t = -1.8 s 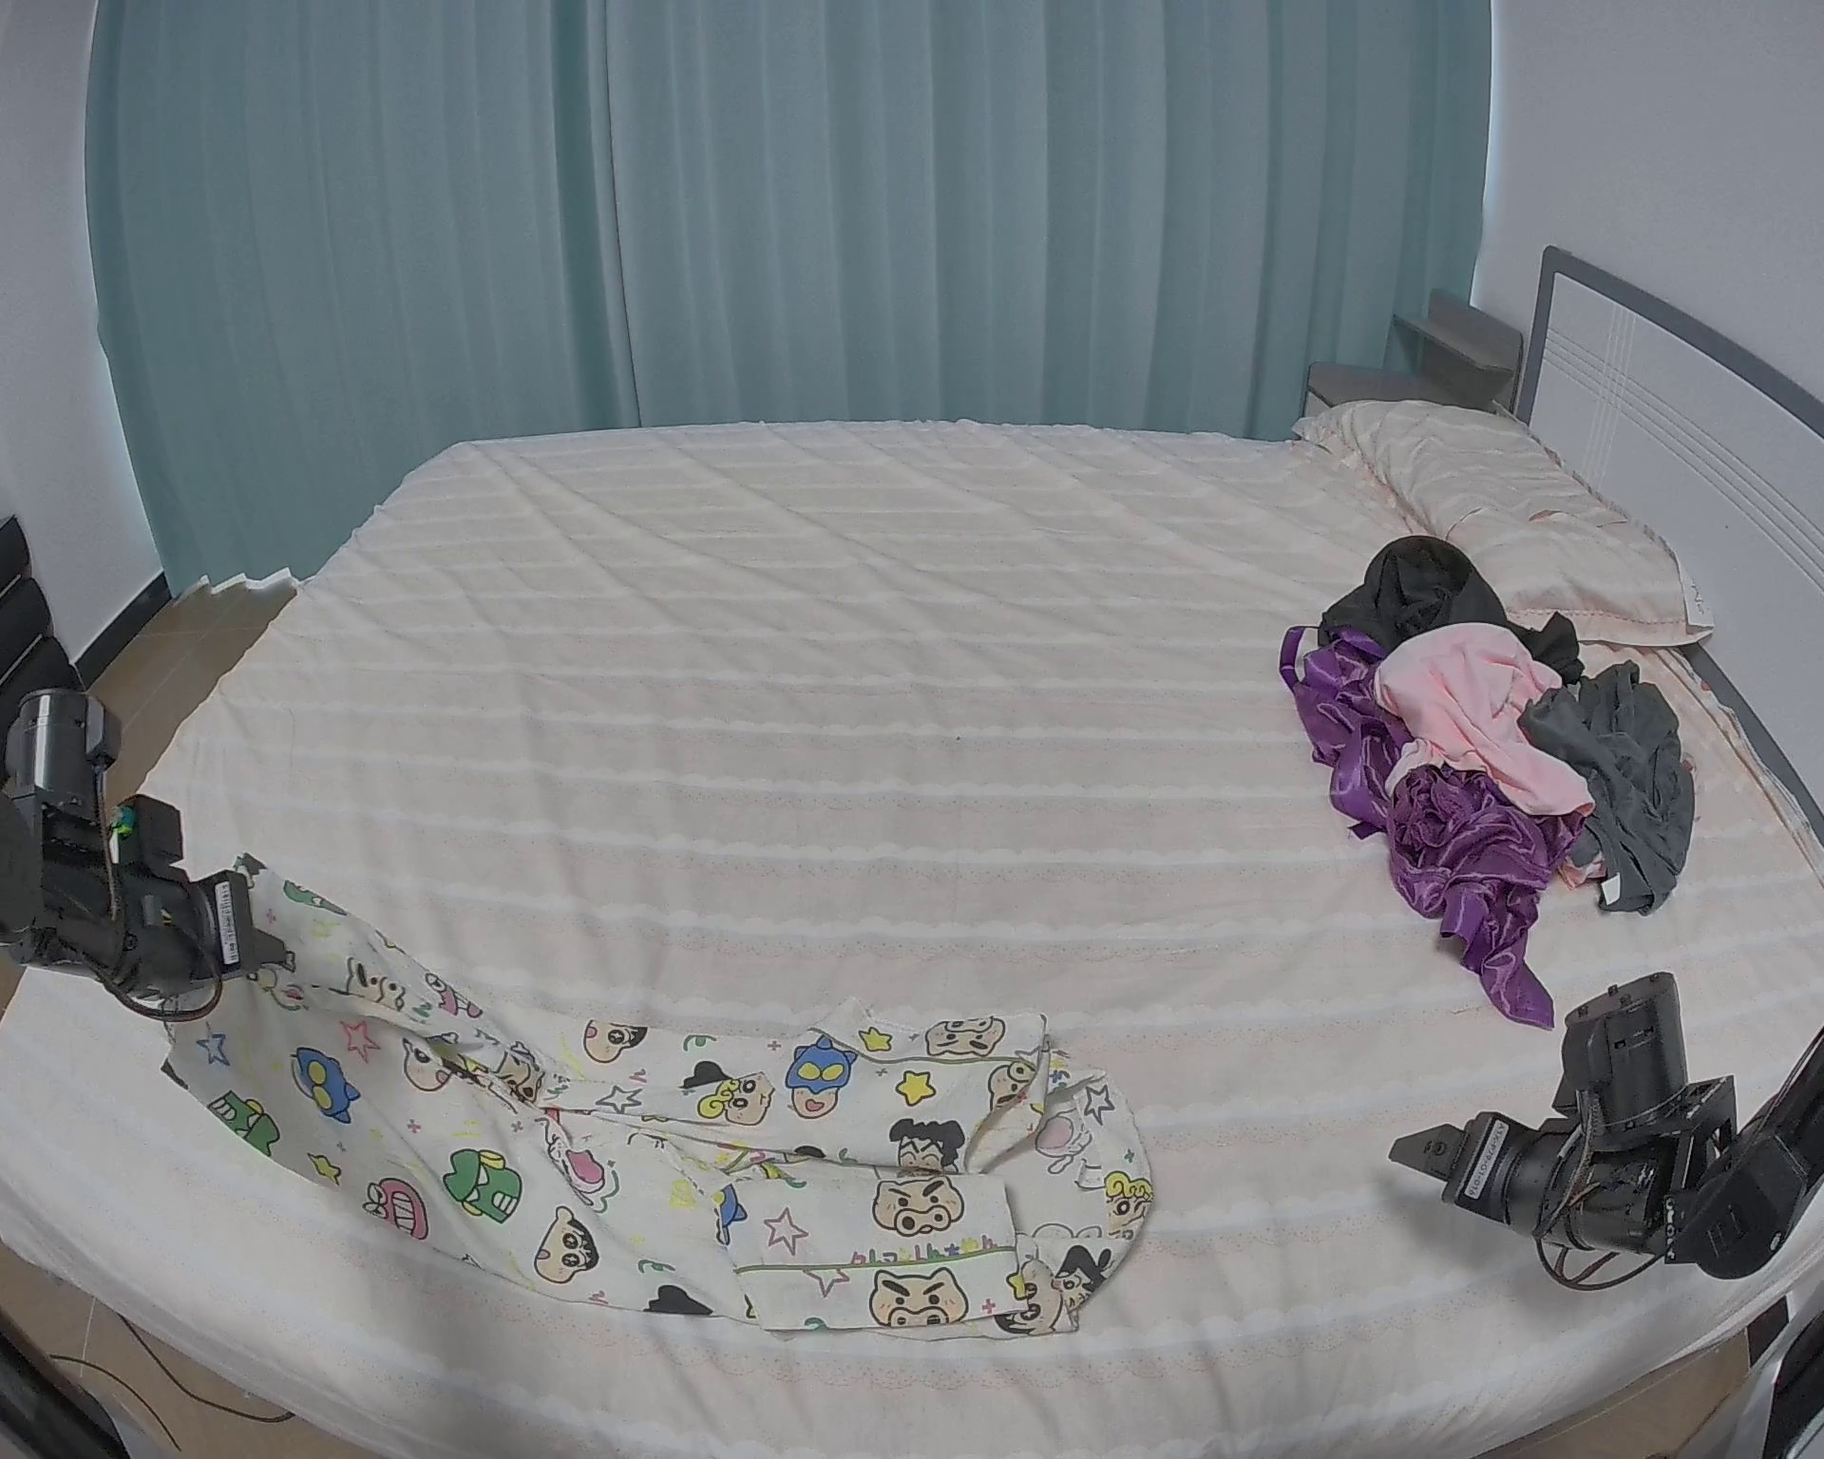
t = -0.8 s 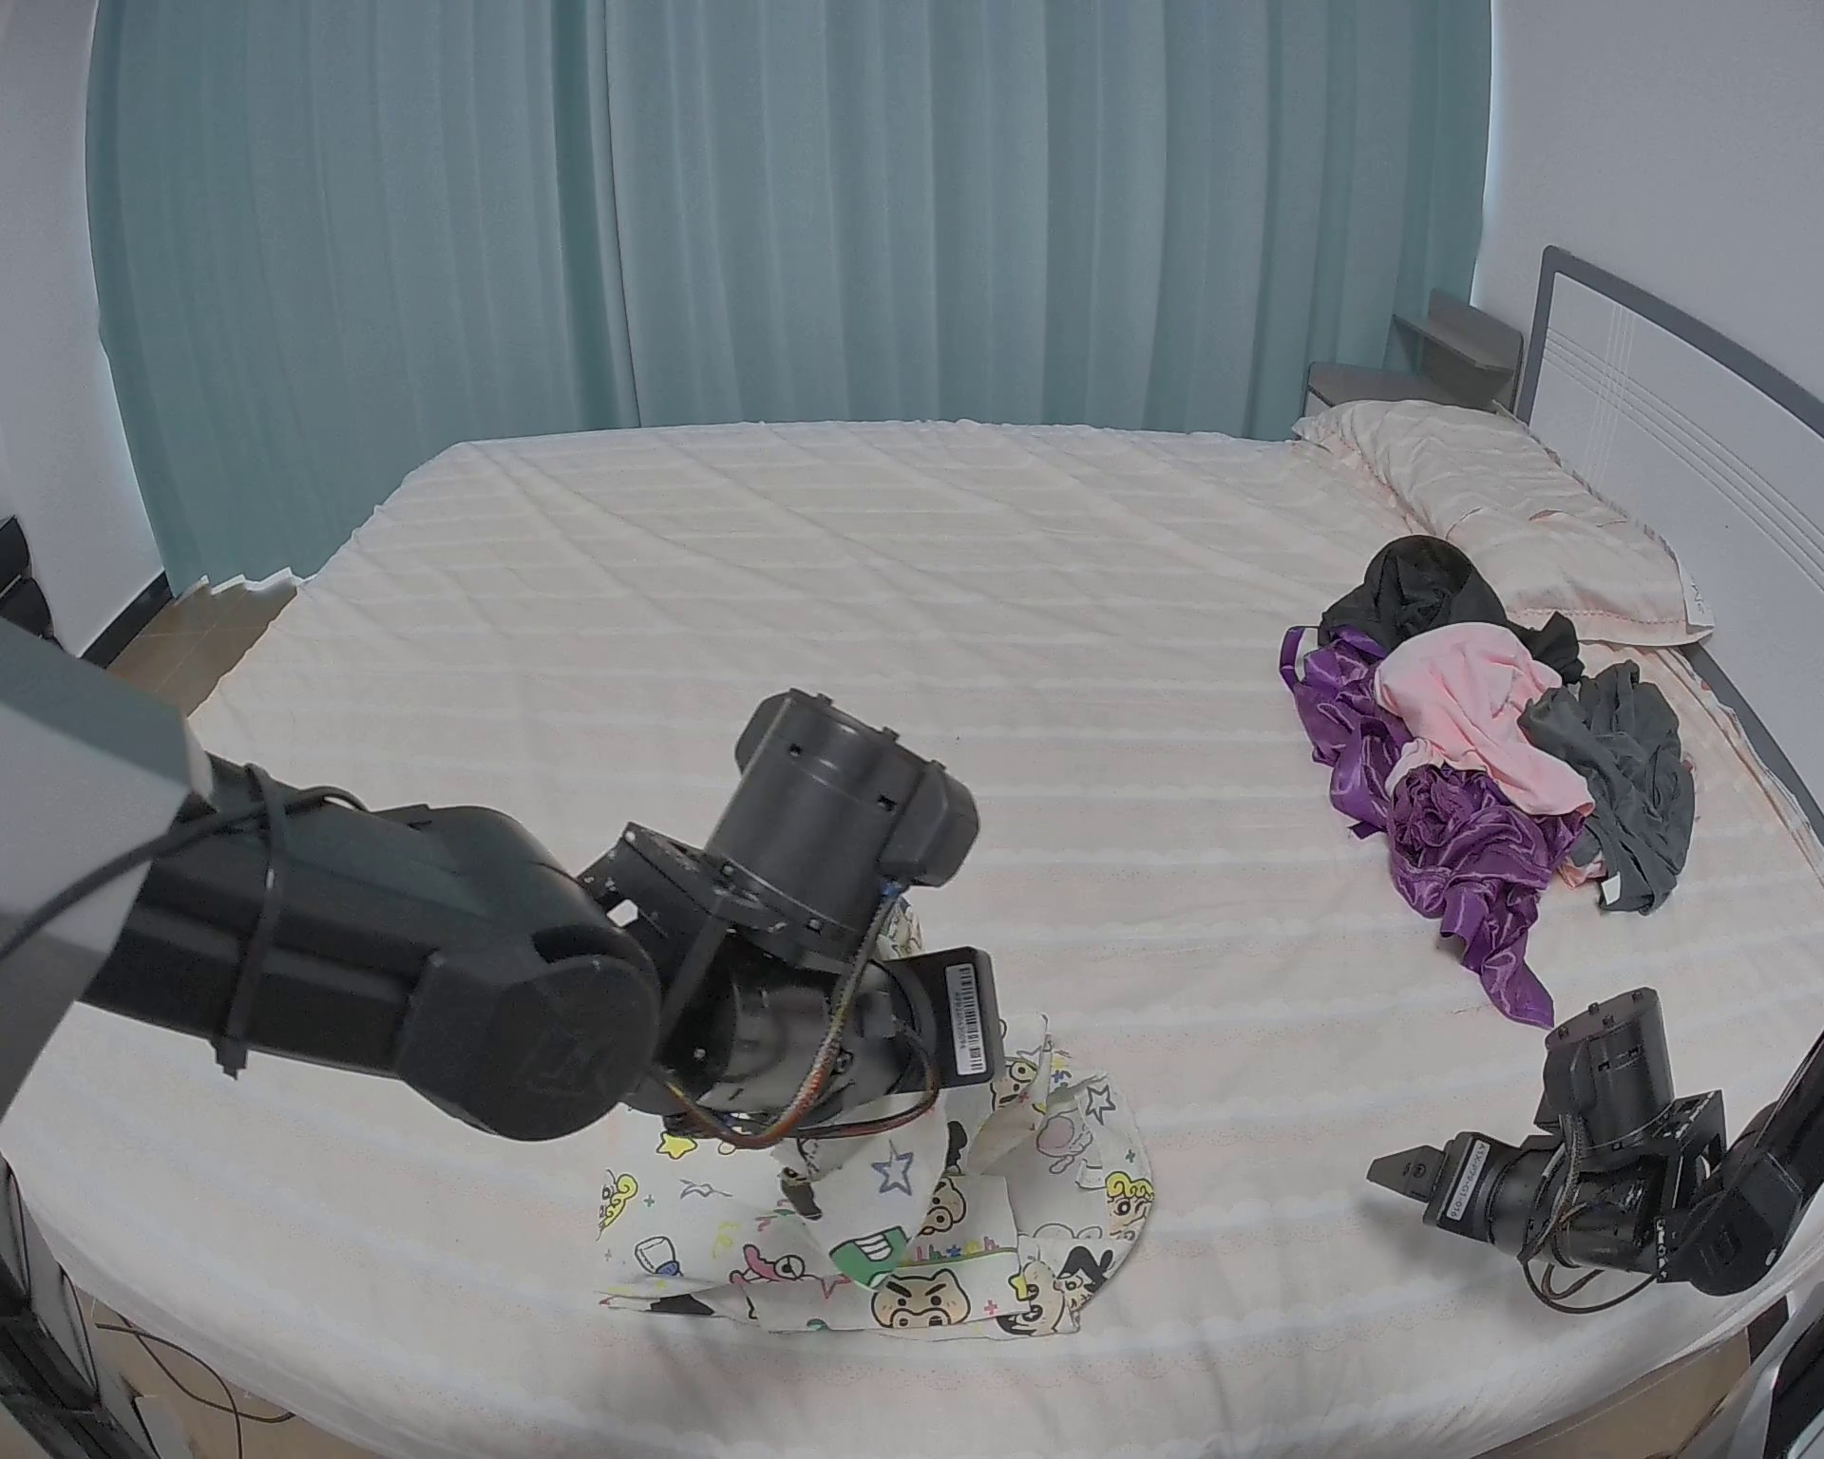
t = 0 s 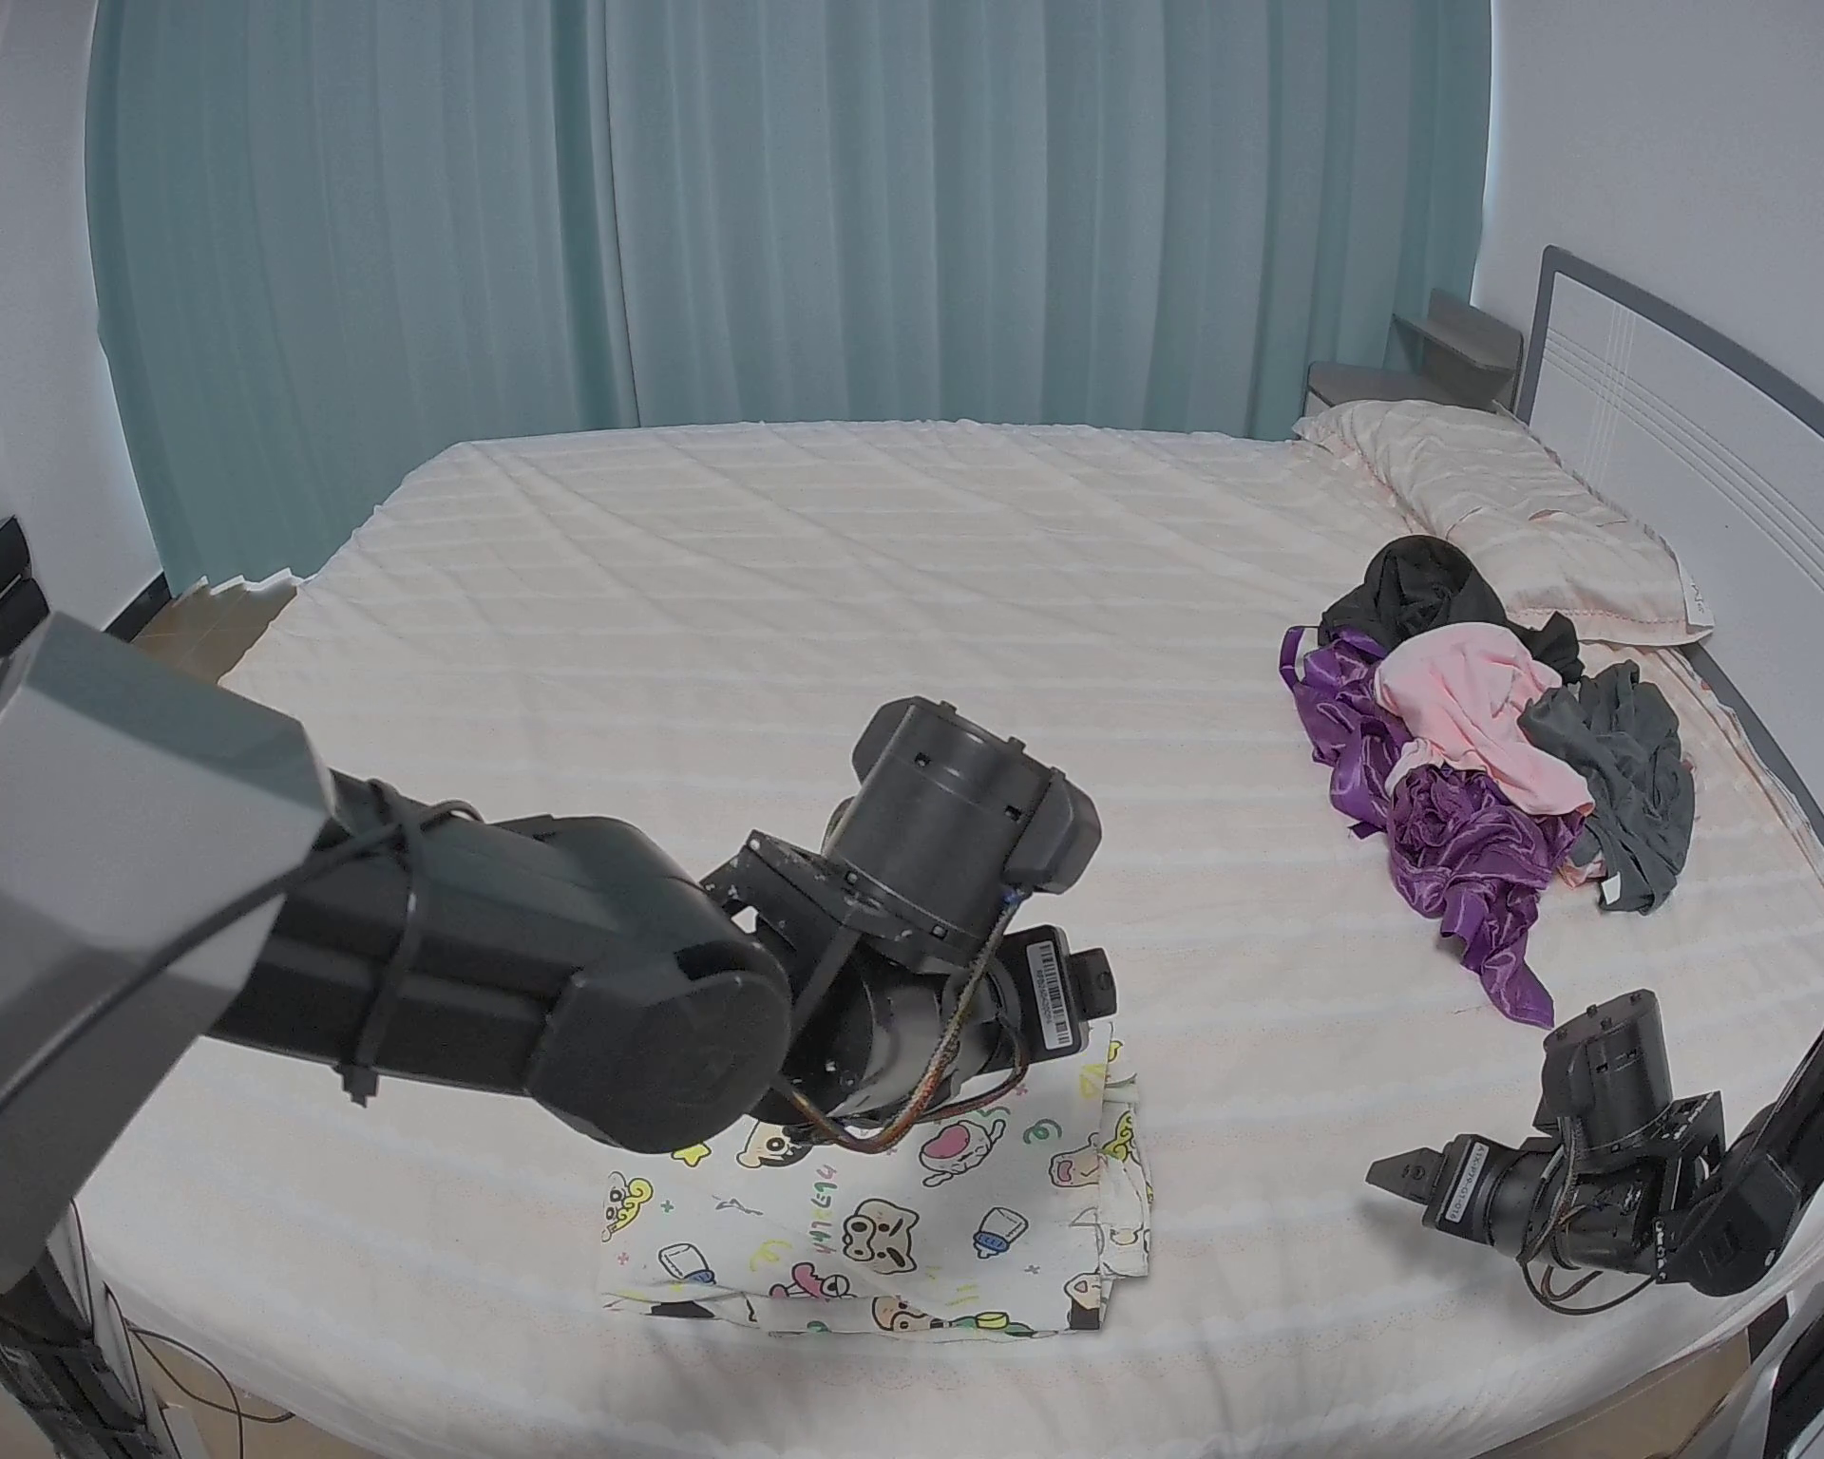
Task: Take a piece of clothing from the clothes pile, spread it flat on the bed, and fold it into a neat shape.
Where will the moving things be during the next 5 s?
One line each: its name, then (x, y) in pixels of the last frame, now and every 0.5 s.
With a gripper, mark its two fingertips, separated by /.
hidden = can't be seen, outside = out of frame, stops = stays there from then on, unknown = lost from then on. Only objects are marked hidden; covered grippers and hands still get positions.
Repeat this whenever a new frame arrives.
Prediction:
white cartoon-print shirt: (872, 1177) (875, 1180) (876, 1156) (877, 1131) (878, 1117) (878, 1117) (885, 1119) (901, 1123) stops
robot's left gripper: (909, 1026)/(1094, 985) (681, 1103)/(855, 1053) (510, 1201)/(650, 1130) (451, 1183)/(565, 1091) (476, 1178)/(578, 1071) (496, 1207)/(606, 1109) (524, 1253)/(648, 1173) (528, 1258)/(653, 1180) stops
robot's right gripper: (1378, 1171)/(1484, 1209) (1380, 1177)/(1487, 1215) (1358, 1169)/(1465, 1204) (1182, 1143)/(1306, 1165) (994, 1221)/(1135, 1223) (994, 1200)/(1133, 1207) (1066, 1195)/(1085, 1196) (1111, 1191)/(1119, 1192) (1095, 1193)/(1177, 1200) (1092, 1001)/(1220, 1035) (1023, 950)/(1143, 987)

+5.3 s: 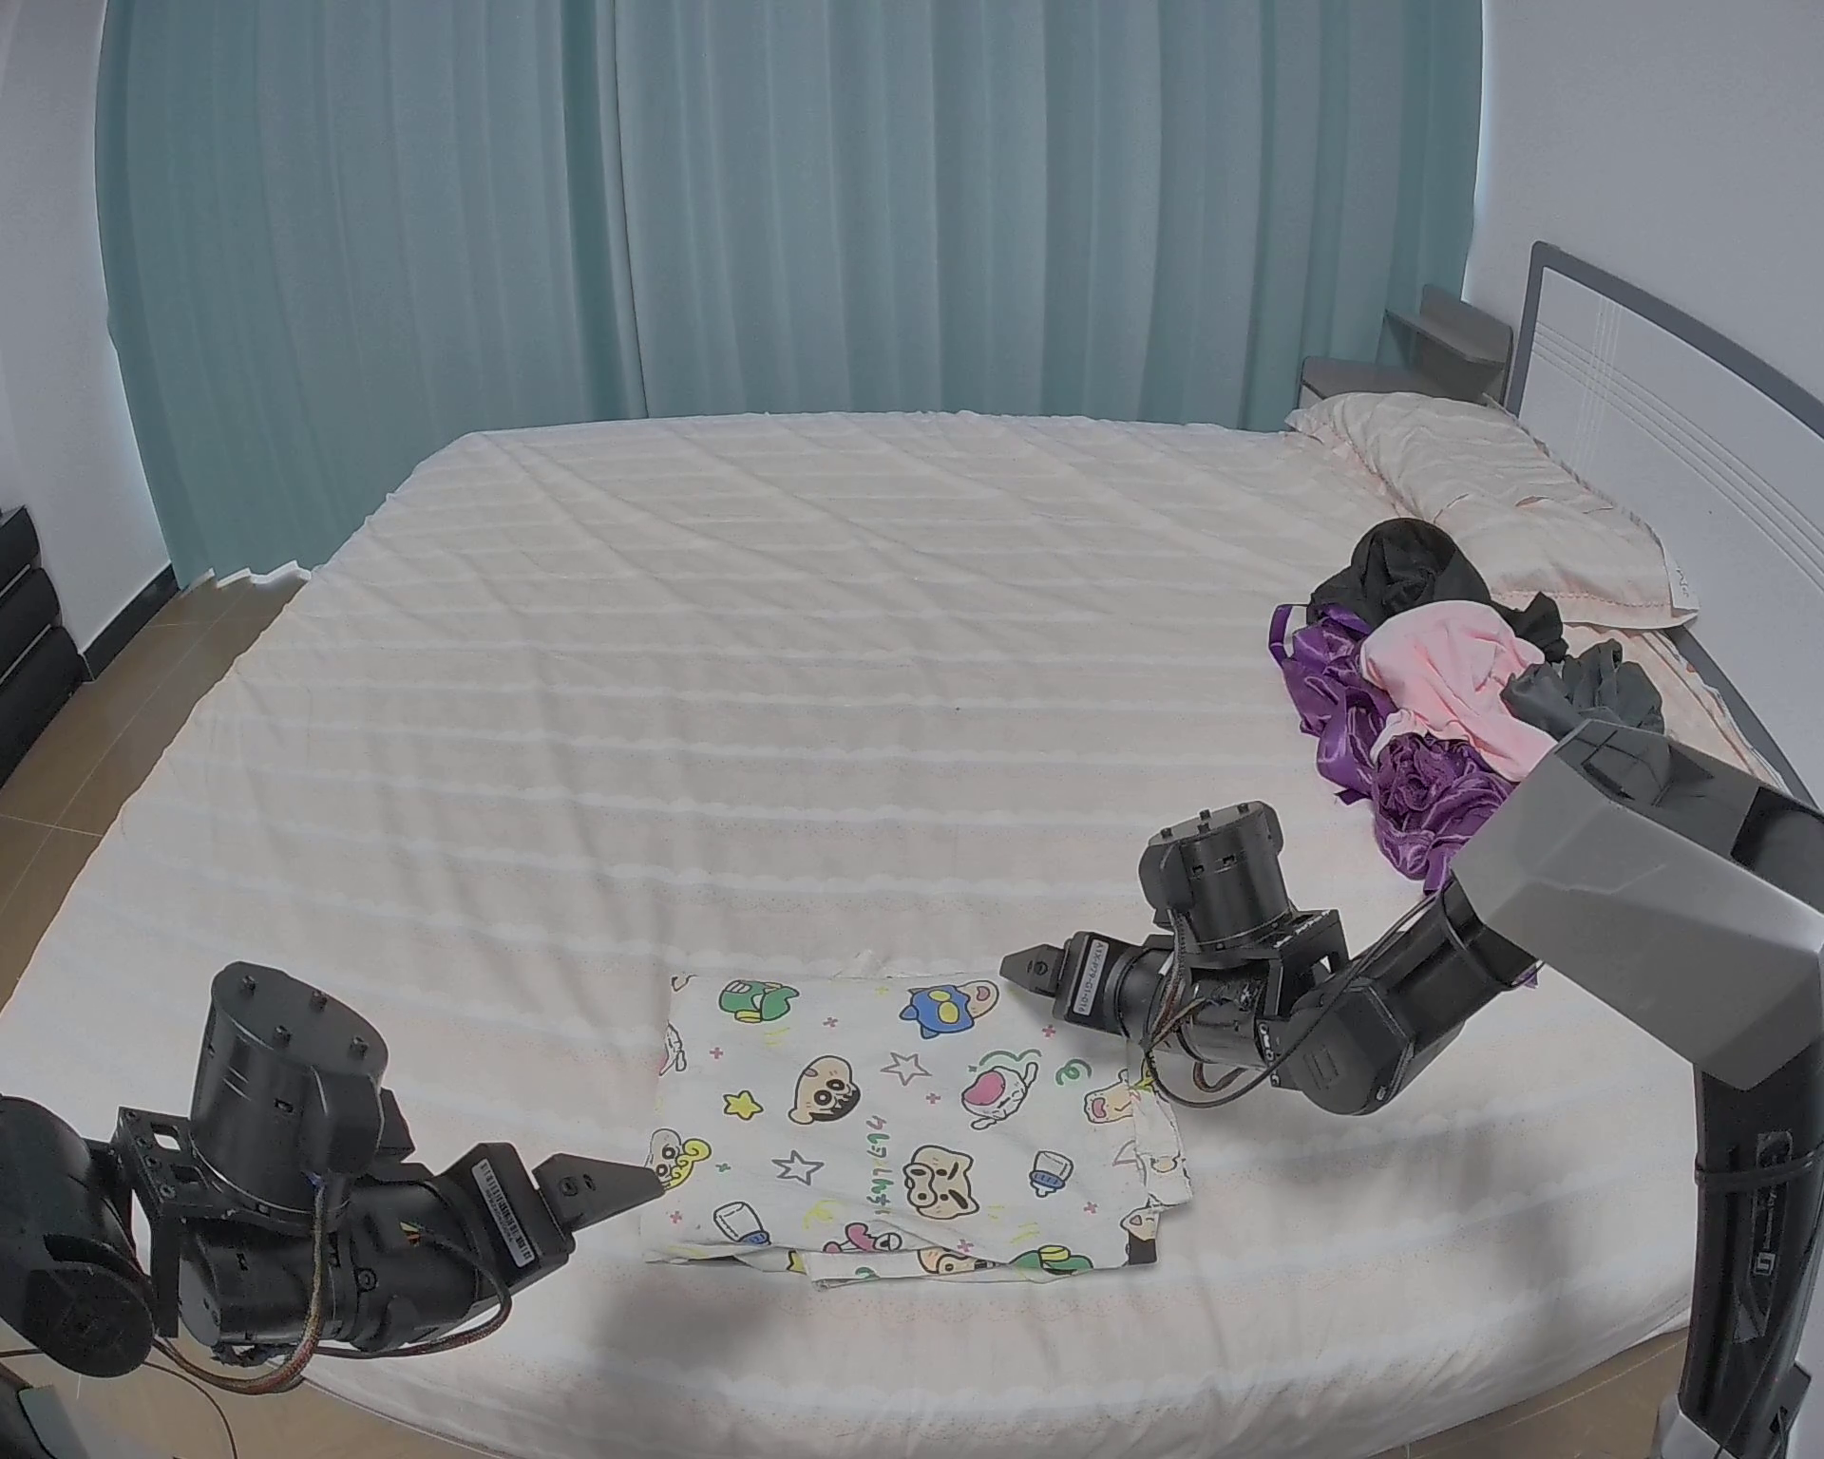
robot's left gripper: (529, 1266)/(654, 1189) (529, 1266)/(655, 1188) (529, 1266)/(655, 1189) (529, 1267)/(655, 1190) (526, 1262)/(651, 1183) (535, 1143)/(667, 1064) (635, 1092)/(757, 1036) (674, 1117)/(792, 1072) (663, 1122)/(781, 1081) (740, 1109)/(752, 1104) (745, 1118)/(754, 1114)
robot's right gripper: (1015, 965)/(1133, 1000) (1090, 976)/(1096, 978) (1111, 951)/(1116, 953) (1117, 949)/(1122, 951) (1093, 942)/(1157, 967) (1117, 977)/(1229, 1022) (1109, 1044)/(1221, 1086) (1034, 1090)/(1151, 1124) (995, 1109)/(1114, 1141) (1038, 1126)/(1046, 1128) (1058, 1120)/(1065, 1122)

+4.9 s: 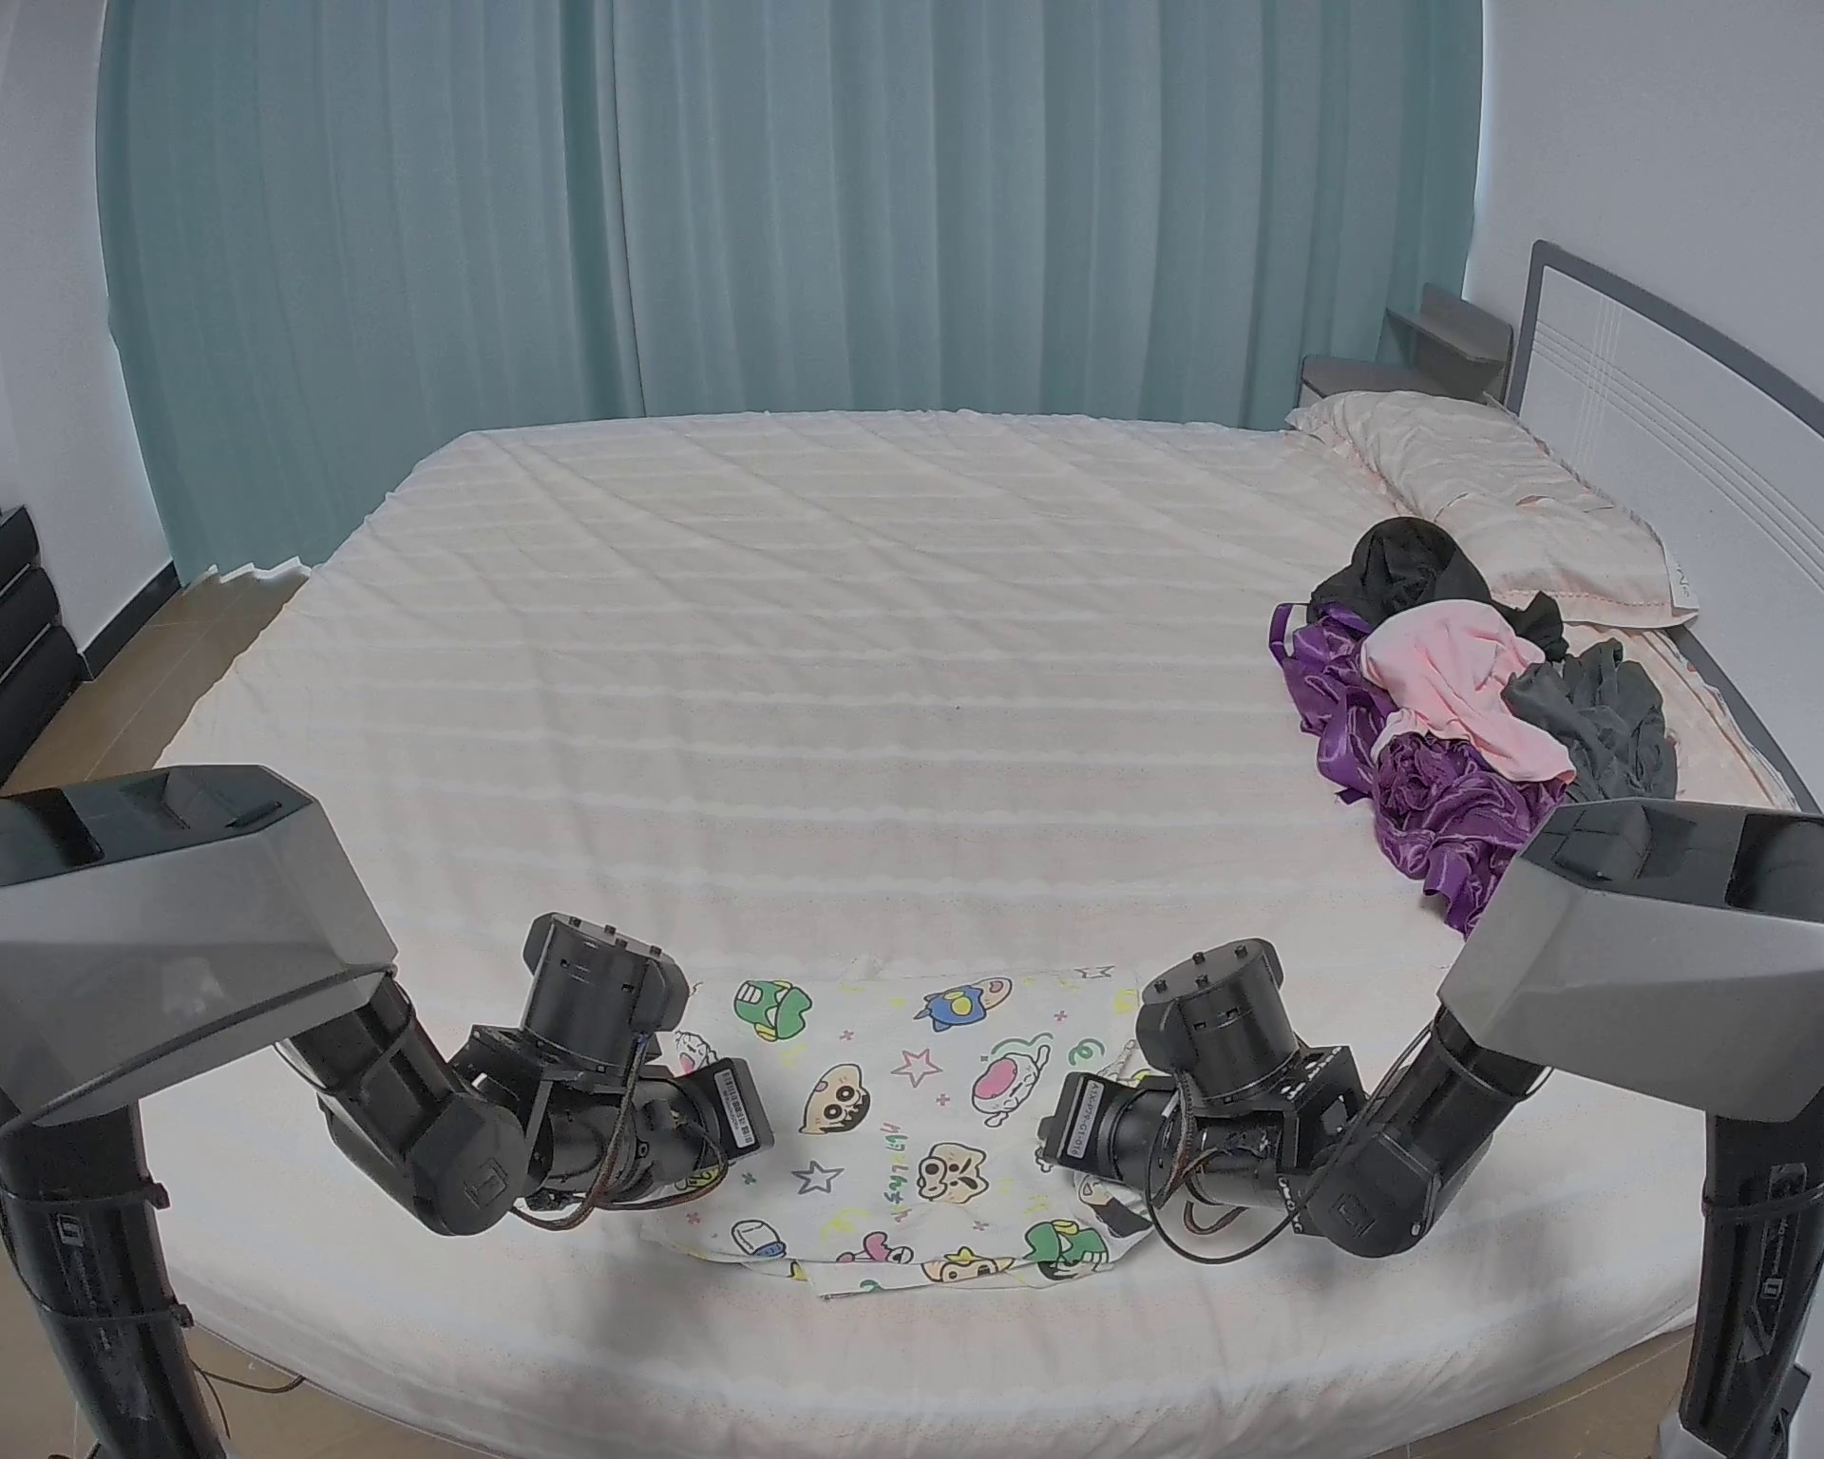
white cartoon-print shirt: (909, 1126) (922, 1127) (953, 1135) (975, 1139) (980, 1145) (980, 1154) (982, 1156) stops
robot's left gripper: (742, 1125)/(751, 1121) (754, 1107)/(763, 1103) (784, 1100)/(794, 1097) (799, 1096)/(808, 1093) (782, 1112)/(816, 1099) (686, 1126)/(816, 1073) (669, 1086)/(795, 1016) (671, 1083)/(797, 1011) (744, 1074)/(863, 983) (772, 1151)/(894, 1073) (770, 1129)/(895, 1049)
robot's right gripper: (1055, 1121)/(1062, 1124) (1073, 1114)/(1080, 1116) (1106, 1105)/(1113, 1107) (1128, 1102)/(1136, 1104) (1136, 1107)/(1145, 1110) (1141, 1101)/(1257, 1140) (1198, 1175)/(1248, 1187) (1223, 1219)/(1229, 1220) (1189, 1208)/(1291, 1226) (1208, 1100)/(1318, 1129) (1176, 985)/(1283, 1028)

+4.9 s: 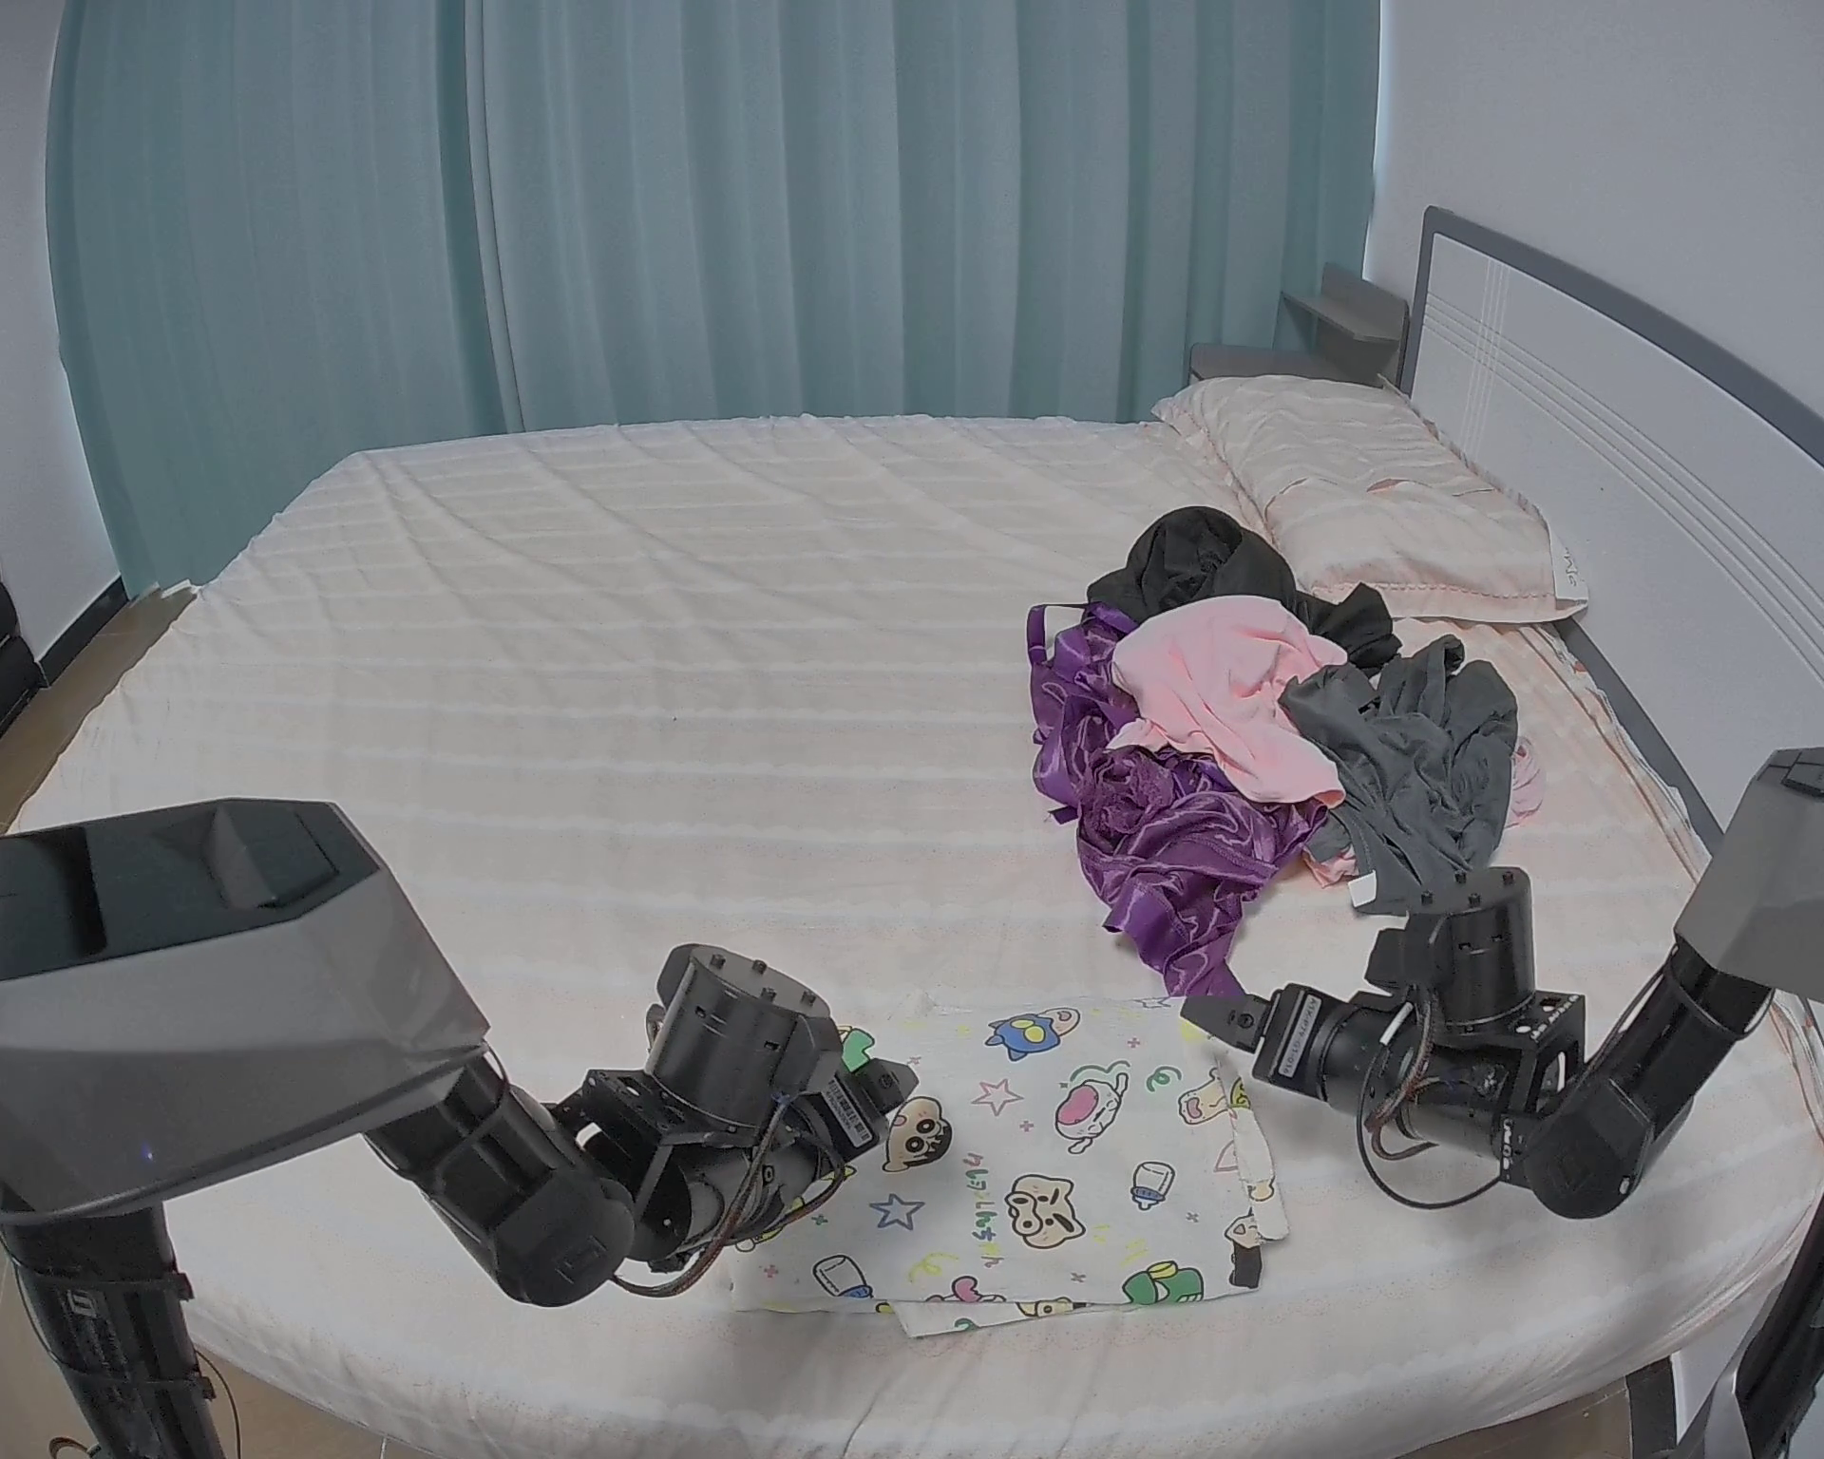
robot's left gripper: (779, 1153)/(903, 1077) (662, 1083)/(782, 998) (620, 1113)/(743, 1033) (619, 1116)/(741, 1037) (616, 1118)/(739, 1039) (614, 1116)/(736, 1037) (555, 1053)/(673, 965) (359, 940)/(475, 835) (106, 999)/(197, 907) outside/(56, 1007) outside/(22, 1105)
robot's right gripper: (1190, 1003)/(1297, 1045) (1137, 980)/(1244, 1022) (1108, 978)/(1216, 1019) (1164, 1000)/(1169, 1002) (1203, 982)/(1207, 985) (1206, 977)/(1227, 987) (1244, 899)/(1344, 957) (1431, 871)/(1534, 926) (1646, 906)/(1730, 949) (1767, 1053)/outside (1802, 1129)/outside

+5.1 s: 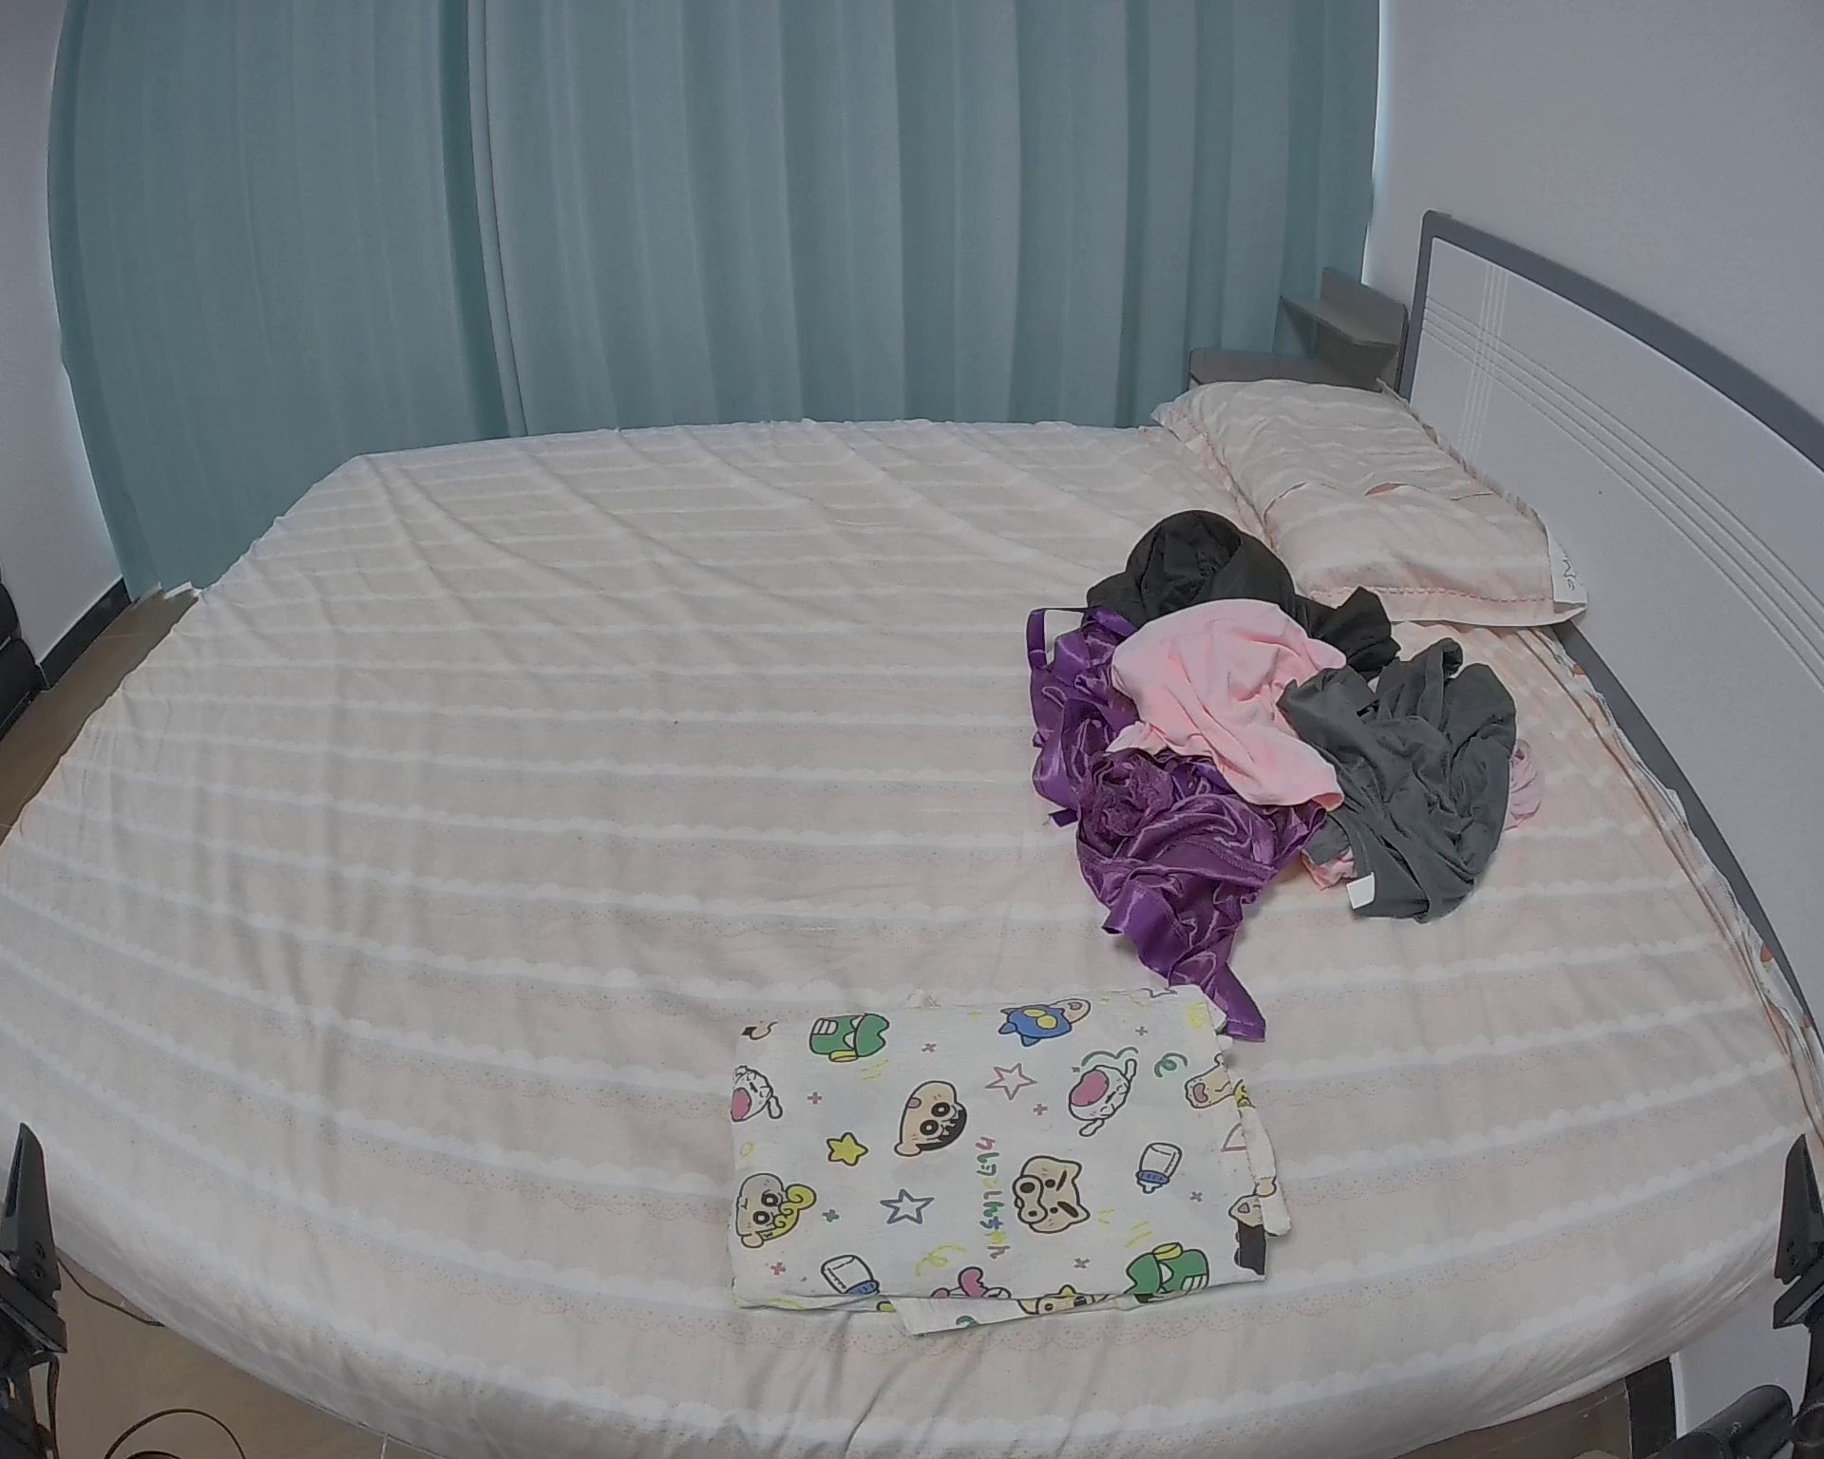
robot's left gripper: outside/(31, 1136) outside outside/(70, 1219) (68, 1213)/(191, 1265) (89, 1203)/(219, 1275) (108, 1211)/(234, 1289) (87, 1216)/(214, 1270) stops
robot's right gripper: (1801, 1138)/outside outside (1788, 1163)/outside (1739, 1184)/outside (1750, 1170)/outside (1697, 1225)/(1802, 1159) (1722, 1199)/(1818, 1155) (1712, 1215)/(1811, 1173) (1702, 1226)/(1802, 1170) stops

